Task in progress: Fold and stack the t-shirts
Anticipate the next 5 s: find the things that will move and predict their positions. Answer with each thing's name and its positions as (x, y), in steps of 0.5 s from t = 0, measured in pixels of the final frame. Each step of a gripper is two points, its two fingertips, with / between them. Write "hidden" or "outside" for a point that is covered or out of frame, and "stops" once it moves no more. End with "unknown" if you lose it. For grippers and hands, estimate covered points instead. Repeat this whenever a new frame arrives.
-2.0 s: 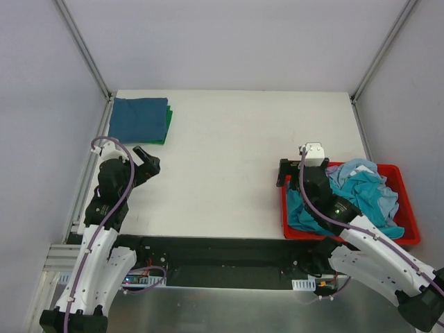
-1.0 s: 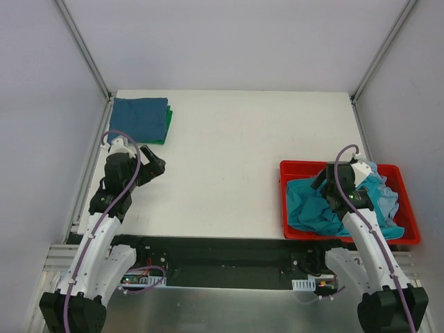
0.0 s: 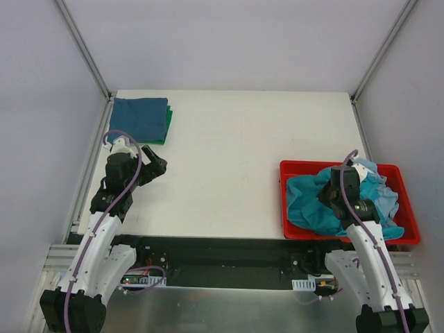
teal t-shirt: (337, 203) (307, 165) (237, 125) (193, 144) (205, 182) (205, 182) (205, 182) (205, 182) (205, 182) (205, 175) (198, 155)
robot's left gripper: (144, 171)/(165, 161) (144, 171)/(164, 161) (141, 171)/(162, 161) (124, 177)/(143, 162) (137, 182)/(156, 167) (143, 194)/(160, 177) (140, 206)/(157, 187) (142, 208)/(157, 191) (149, 200)/(155, 192) (151, 179)/(151, 178) (107, 125)/(108, 125)
robot's right gripper: (322, 193)/(322, 194) (327, 144)/(327, 144) (237, 87)/(238, 87) (237, 140)/(247, 135) (231, 157)/(251, 145) (200, 196)/(216, 182) (202, 190)/(208, 186) (212, 189)/(212, 189) (240, 174)/(240, 174) (263, 160)/(263, 160) (301, 117)/(301, 117)

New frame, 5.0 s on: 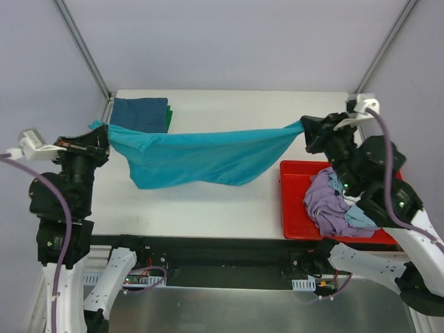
teal t-shirt: (197, 154) (174, 165) (176, 169) (183, 171) (187, 170) (192, 167) (196, 163) (199, 157) stops
robot's left gripper: (104, 124)/(105, 123) (33, 107)/(34, 107) (133, 51)/(135, 51) (143, 97)/(166, 92) (140, 127)/(163, 116) (156, 167)/(176, 156) (175, 167)/(195, 158) (176, 159)/(196, 150) (153, 212)/(173, 198) (149, 229)/(158, 220) (151, 215)/(152, 215)
robot's right gripper: (303, 116)/(303, 116) (326, 106)/(326, 106) (284, 88)/(284, 88) (252, 117)/(275, 115) (218, 173)/(237, 166) (220, 183)/(239, 180) (237, 150)/(254, 154) (243, 150)/(262, 152) (252, 169)/(274, 167) (255, 171)/(277, 169) (257, 171)/(279, 169)

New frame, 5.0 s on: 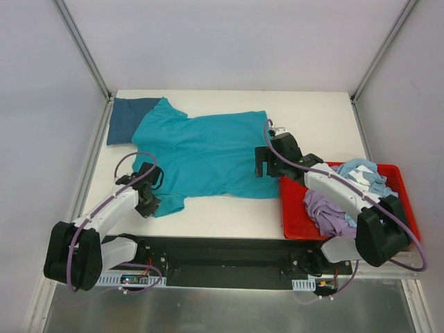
teal t-shirt: (200, 157) (194, 161) (194, 161) (194, 161) (194, 161) (193, 162) (192, 167) (192, 166) (193, 160) (193, 158) (190, 156)
robot's left gripper: (149, 213)/(150, 213) (125, 195)/(126, 195) (128, 197)/(128, 196) (129, 197)/(129, 196) (129, 196)/(129, 196) (122, 196)/(123, 196) (119, 206)/(119, 205) (123, 198)/(123, 197) (126, 170)/(126, 170) (124, 164)/(124, 163) (127, 152)/(127, 151)
robot's right gripper: (257, 171)/(279, 169) (245, 182)/(267, 178) (245, 213)/(266, 209) (244, 213)/(264, 210) (250, 215)/(260, 213) (265, 217)/(265, 217) (261, 224)/(261, 224) (259, 217)/(259, 217) (262, 197)/(262, 197) (262, 198)/(262, 198) (264, 183)/(264, 183)

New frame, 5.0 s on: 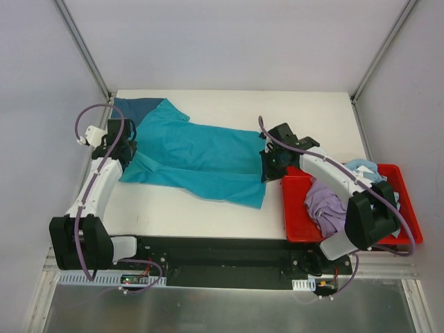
teal t-shirt: (190, 156) (191, 154) (191, 153) (191, 158) (192, 171) (195, 181) stops
robot's left gripper: (127, 151)/(128, 150) (134, 142)/(135, 141) (130, 151)/(147, 134) (141, 172)/(157, 156) (136, 201)/(150, 181) (135, 203)/(149, 182) (156, 192)/(174, 176) (164, 182)/(175, 174) (165, 184)/(175, 179) (176, 177)/(192, 173) (149, 189)/(169, 175)
robot's right gripper: (263, 181)/(263, 181) (263, 166)/(263, 166) (253, 160)/(271, 157) (235, 183)/(252, 180) (241, 200)/(257, 197) (241, 204)/(258, 199) (242, 198)/(261, 192) (250, 192)/(269, 188) (253, 193)/(272, 190) (252, 194)/(271, 191) (246, 209)/(264, 203)

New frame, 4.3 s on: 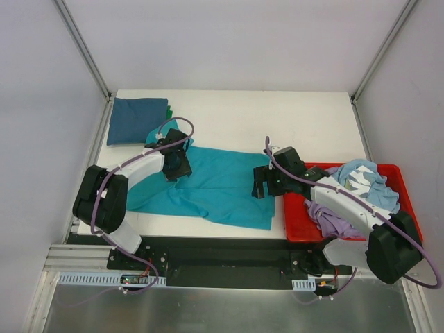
robot's left gripper: (177, 179)/(188, 175) (165, 176)/(188, 169) (140, 203)/(157, 186) (132, 206)/(146, 186) (132, 206)/(146, 186) (132, 206)/(146, 186) (132, 206)/(146, 186) (132, 206)/(147, 186) (132, 206)/(147, 186) (132, 206)/(146, 186) (131, 210)/(146, 191)
robot's right gripper: (253, 194)/(272, 190) (245, 203)/(262, 197) (253, 207)/(272, 202) (254, 206)/(269, 203) (253, 208)/(267, 207) (255, 210)/(263, 210) (257, 212)/(264, 211) (259, 215)/(266, 215) (259, 214)/(260, 214) (269, 205)/(269, 205) (260, 211)/(269, 209)

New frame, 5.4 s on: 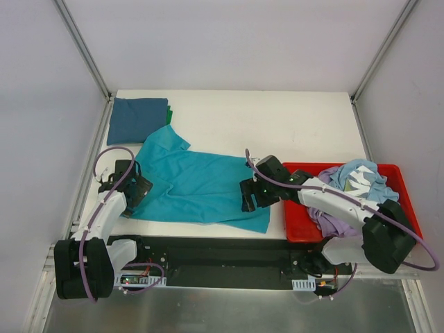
teal t-shirt: (194, 187) (192, 191) (194, 196) stops
robot's left gripper: (132, 210)/(147, 190) (130, 223)/(144, 202) (128, 207)/(140, 184) (170, 123)/(192, 114) (165, 138)/(187, 133) (167, 143)/(186, 138) (166, 149)/(180, 144) (167, 150)/(172, 148) (169, 150)/(169, 150) (173, 144)/(174, 144) (173, 147)/(173, 147)
robot's right gripper: (243, 210)/(258, 204) (240, 222)/(255, 214) (244, 213)/(264, 205) (252, 180)/(275, 176) (257, 184)/(279, 181) (256, 185)/(278, 182) (255, 184)/(277, 182) (255, 183)/(277, 182) (256, 181)/(279, 181) (258, 172)/(280, 173) (259, 164)/(276, 165)

